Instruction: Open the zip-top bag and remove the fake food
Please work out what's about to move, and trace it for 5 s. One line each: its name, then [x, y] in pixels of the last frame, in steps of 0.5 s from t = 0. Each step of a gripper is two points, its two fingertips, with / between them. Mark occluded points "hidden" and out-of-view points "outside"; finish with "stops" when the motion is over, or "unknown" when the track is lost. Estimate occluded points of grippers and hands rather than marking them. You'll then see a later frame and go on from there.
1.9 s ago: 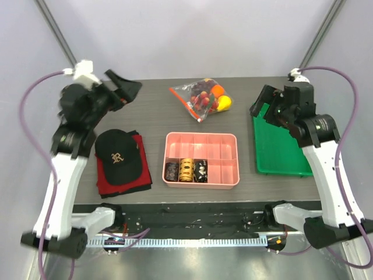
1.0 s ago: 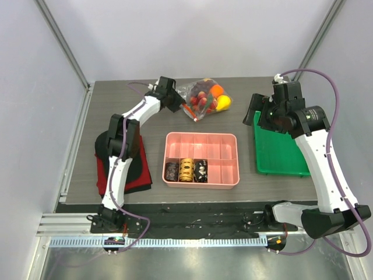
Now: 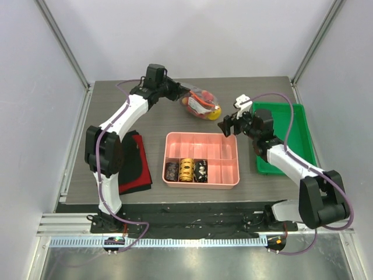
clear zip-top bag with orange zipper: [201, 103] [200, 105] [198, 105] [197, 106] [198, 107] [198, 107] [196, 109] stops
red lychee bunch with green leaf: [202, 104] [200, 105] [199, 106] [198, 107] [198, 108] [198, 108] [197, 110] stops
dark purple grape bunch: [195, 99] [191, 100] [189, 101] [186, 103] [186, 104] [186, 105] [186, 109] stops
yellow fake lemon: [188, 101] [187, 102] [186, 105] [186, 108] [187, 110] [187, 111] hidden hidden [184, 101] stops
robot's left gripper: [189, 90]/[189, 90] [190, 88]/[190, 88] [190, 89]/[191, 88] [200, 85]/[206, 85] [197, 101]/[204, 108] [209, 98]/[213, 104] [210, 105]/[210, 105] [214, 95]/[217, 99] [218, 93]/[221, 96] [217, 98]/[218, 100] [217, 99]/[217, 99]
robot's right gripper: [219, 123]/[232, 115] [215, 112]/[223, 105] [216, 103]/[218, 102] [214, 104]/[215, 103] [214, 104]/[215, 103] [213, 105]/[214, 104] [214, 107]/[215, 105] [213, 103]/[213, 103] stops

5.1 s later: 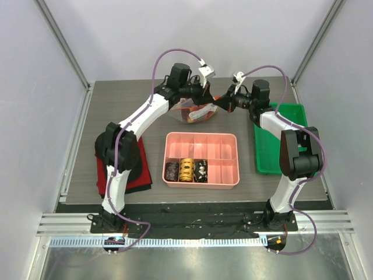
yellow fake lemon: [183, 103] hidden [180, 110] [184, 111] [180, 112] [180, 111] [179, 111] [176, 112] [172, 115] [171, 117] [171, 118]
robot's left gripper: [214, 100]/[214, 100] [192, 108]/[192, 108] [175, 123]/[175, 123] [176, 115]/[183, 118] [194, 105]/[199, 107] [197, 97]/[202, 99] [202, 100]/[202, 100] [193, 99]/[193, 99] [193, 94]/[193, 94] [194, 91]/[194, 91] [192, 94]/[192, 94]
robot's right gripper: [215, 101]/[215, 101] [220, 97]/[220, 97] [220, 97]/[220, 97] [220, 96]/[220, 96] [217, 96]/[217, 96] [216, 97]/[216, 97] [216, 96]/[216, 96] [213, 91]/[227, 96] [201, 101]/[213, 109] [204, 109]/[211, 113] [210, 99]/[210, 99]

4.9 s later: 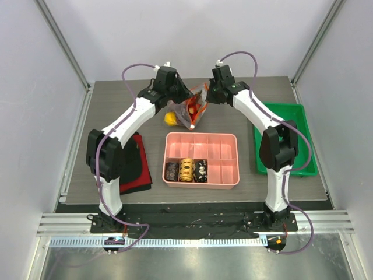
robot's left gripper: [192, 94]/[192, 94] [194, 87]/[194, 87] [197, 87]/[197, 87] [198, 87]/[198, 87] [199, 89]/[199, 89] [200, 91]/[200, 91] [199, 90]/[199, 90] [196, 87]/[196, 87] [202, 90]/[202, 90] [202, 92]/[202, 92] [197, 92]/[197, 92]
robot's right gripper: [208, 100]/[208, 100] [210, 96]/[218, 97] [196, 96]/[200, 98] [195, 98]/[202, 102] [198, 95]/[207, 101] [197, 100]/[204, 103] [191, 108]/[201, 112] [183, 107]/[189, 110] [190, 111]/[195, 113] [190, 114]/[198, 118] [191, 113]/[196, 115]

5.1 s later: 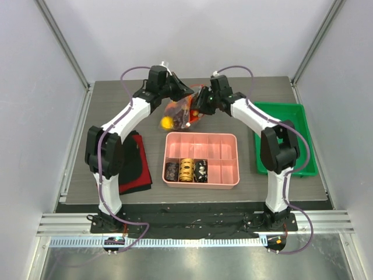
clear zip-top bag with orange zipper: [182, 110] [182, 109] [183, 107] [182, 108] [182, 108] [184, 110] [186, 111] [198, 109] stops
red lychee bunch with green leaf: [194, 108] [195, 95] [215, 82] [271, 125] [277, 150] [276, 154] stops
dark purple grape bunch: [180, 118] [177, 117] [176, 117] [176, 117] [176, 118] [177, 118] [179, 118] [196, 119] stops
yellow fake pear: [181, 103] [181, 100] [182, 100] [184, 102] [186, 104] [189, 105] [192, 106] [208, 104] [209, 104] hidden hidden
fake orange: [173, 108] [174, 109] [174, 109] [175, 110] [176, 110] [178, 110] [182, 111] [200, 111] [200, 111] hidden hidden
yellow fake lemon: [167, 123] [166, 123] [166, 123] [166, 122] [165, 121] [166, 121] [167, 121] [186, 123] stops
robot's left gripper: [192, 91]/[192, 91] [185, 89]/[185, 89] [185, 90]/[185, 90] [185, 90]/[185, 90] [185, 89]/[185, 89] [187, 90]/[187, 90] [194, 93]/[194, 93] [201, 87]/[201, 87] stops
robot's right gripper: [193, 109]/[198, 111] [191, 80]/[197, 82] [226, 76]/[232, 79] [282, 116]/[290, 120] [281, 143]/[289, 146] [274, 142]/[294, 151] [232, 109]/[247, 114] [204, 106]/[211, 108] [207, 101]/[219, 104] [202, 105]/[206, 106] [195, 113]/[203, 114]

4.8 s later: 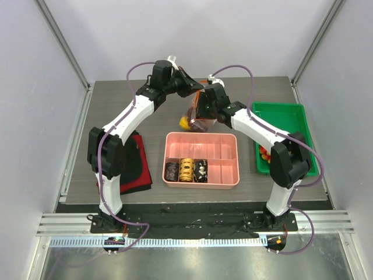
clear zip-top bag with orange zipper: [199, 109] [198, 109] [198, 109] [197, 108] [199, 109] [199, 109] [199, 109] [199, 109] [198, 109] [201, 109] [209, 109]
dark purple grape bunch: [197, 120] [197, 119] [200, 119] [210, 102] [232, 91] [284, 101] [279, 119] [272, 128] stops
yellow fake pear: hidden hidden [205, 104] hidden [205, 107] [205, 107] [206, 108] [205, 107] [204, 106] [207, 107] [215, 106]
fake orange: hidden hidden [198, 113] hidden [197, 113] [196, 113] [197, 114] [197, 114] [196, 114] [198, 114] [207, 116]
yellow fake lemon: [186, 123] [185, 123] [186, 123] [188, 123] [188, 123] [188, 123] [188, 123] [188, 123] [188, 123] [189, 124] [198, 126]
robot's left gripper: [203, 86]/[203, 86] [202, 87]/[202, 87] [201, 87]/[201, 87] [196, 90]/[196, 90] [196, 91]/[196, 91] [195, 92]/[195, 92] [194, 97]/[194, 97] [195, 95]/[195, 95] [195, 92]/[195, 92] [198, 91]/[198, 91] [216, 84]/[216, 84]
robot's right gripper: [196, 112]/[203, 113] [194, 114]/[201, 115] [200, 114]/[200, 114] [205, 93]/[205, 94] [219, 75]/[219, 75] [291, 95]/[291, 95] [283, 114]/[285, 115] [274, 110]/[288, 116] [219, 89]/[223, 91] [199, 96]/[199, 96] [212, 102]/[212, 102]

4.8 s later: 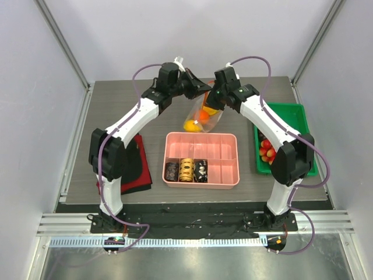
clear zip-top bag with orange zipper: [205, 110] [217, 107] [213, 109] [210, 111] [208, 109] [205, 108] stops
yellow fake pear: [212, 107] [221, 105] [213, 106] [205, 108] [197, 108] [189, 109] [187, 109] [193, 107] [199, 104] [216, 94] [247, 97]
fake orange: [202, 117] [216, 116] [209, 118] [201, 119] [197, 119] [194, 120] [193, 120] [198, 119] [202, 119] [196, 115] [196, 114]
yellow fake lemon: [192, 126] [208, 127] [203, 128] [198, 129] [199, 129] [199, 128] [200, 128] [203, 128] stops
robot's left gripper: [211, 88]/[211, 88] [217, 87]/[217, 87] [215, 90]/[215, 90] [210, 91]/[210, 91] [207, 93]/[207, 93] [208, 95]/[208, 95] [209, 97]/[209, 97] [207, 102]/[207, 102] [205, 93]/[205, 93] [201, 94]/[201, 94] [201, 95]/[201, 95]
robot's right gripper: [206, 104]/[206, 104] [213, 95]/[213, 95] [211, 105]/[211, 105] [211, 111]/[214, 113] [206, 107]/[215, 109] [194, 103]/[204, 106] [191, 103]/[196, 105] [195, 105]/[195, 105] [207, 98]/[207, 98] [213, 91]/[213, 91] [271, 81]/[271, 81]

